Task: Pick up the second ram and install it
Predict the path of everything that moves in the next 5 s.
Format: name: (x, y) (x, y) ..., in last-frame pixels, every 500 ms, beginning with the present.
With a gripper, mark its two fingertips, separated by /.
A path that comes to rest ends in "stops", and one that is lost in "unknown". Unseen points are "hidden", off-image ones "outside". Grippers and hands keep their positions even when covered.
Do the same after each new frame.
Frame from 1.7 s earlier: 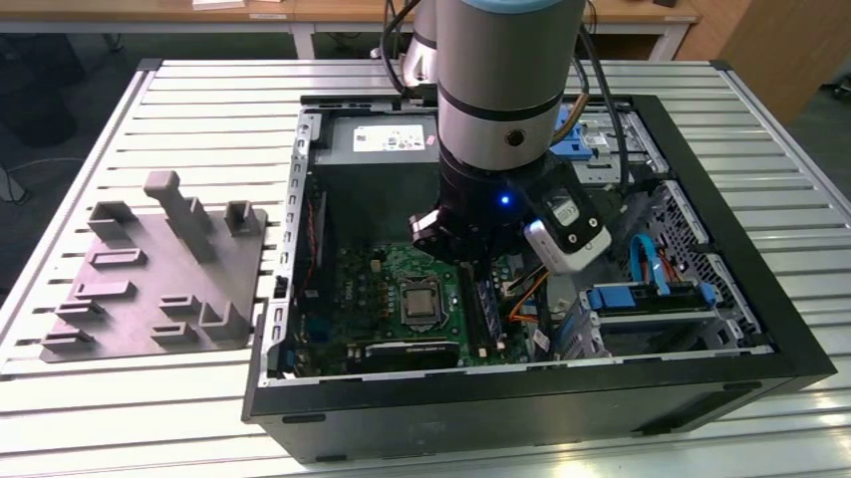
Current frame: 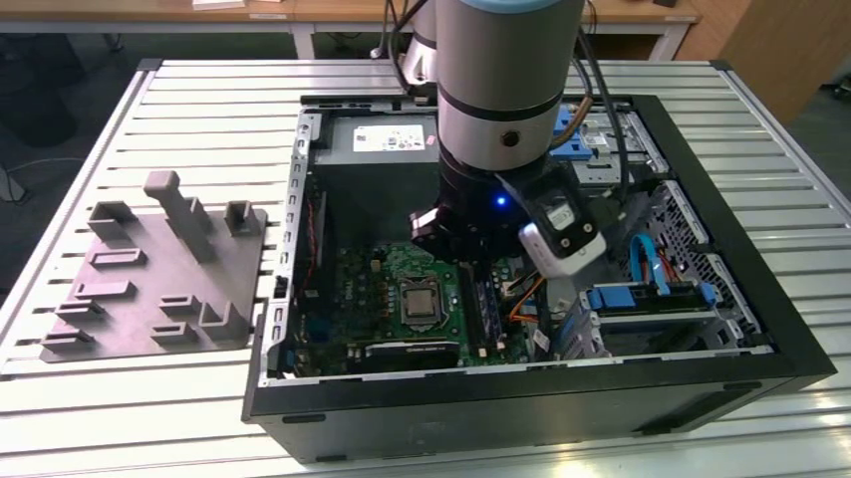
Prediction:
gripper: (482, 280)/(478, 280) (482, 280)/(478, 281) (481, 277)/(477, 277) (480, 277)/(477, 277) (480, 282)/(476, 282) (480, 285)/(476, 285) (480, 289)/(476, 289) (479, 293)/(475, 293) stops

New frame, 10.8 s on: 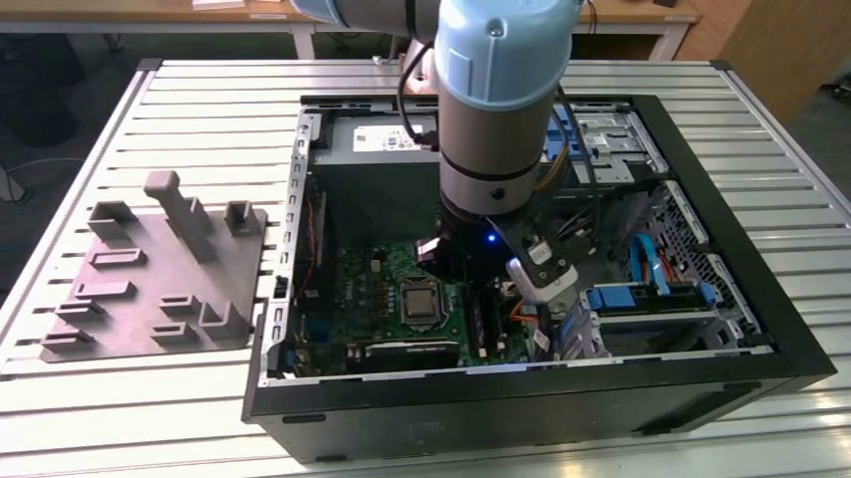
gripper: (478, 295)/(475, 295) (478, 296)/(474, 297) (478, 296)/(474, 297) (478, 296)/(474, 297) (481, 294)/(472, 295) (484, 283)/(474, 284) (480, 275)/(479, 275) (480, 274)/(479, 274) stops

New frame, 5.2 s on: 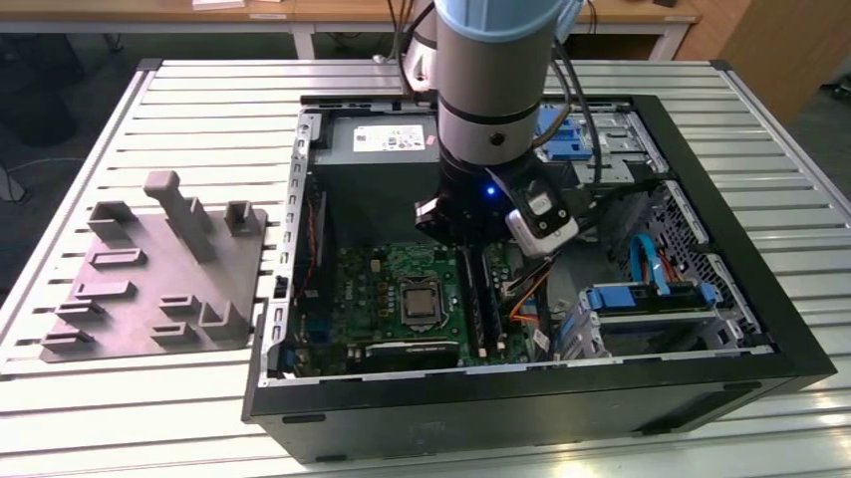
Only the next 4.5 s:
gripper: (476, 264)/(475, 264) (473, 258)/(473, 258) (472, 260)/(471, 260) (471, 262)/(471, 263) (471, 263)/(470, 263) (472, 259)/(472, 259) (474, 269)/(474, 269) (477, 283)/(476, 283) (479, 299)/(479, 299) (481, 314)/(481, 314)

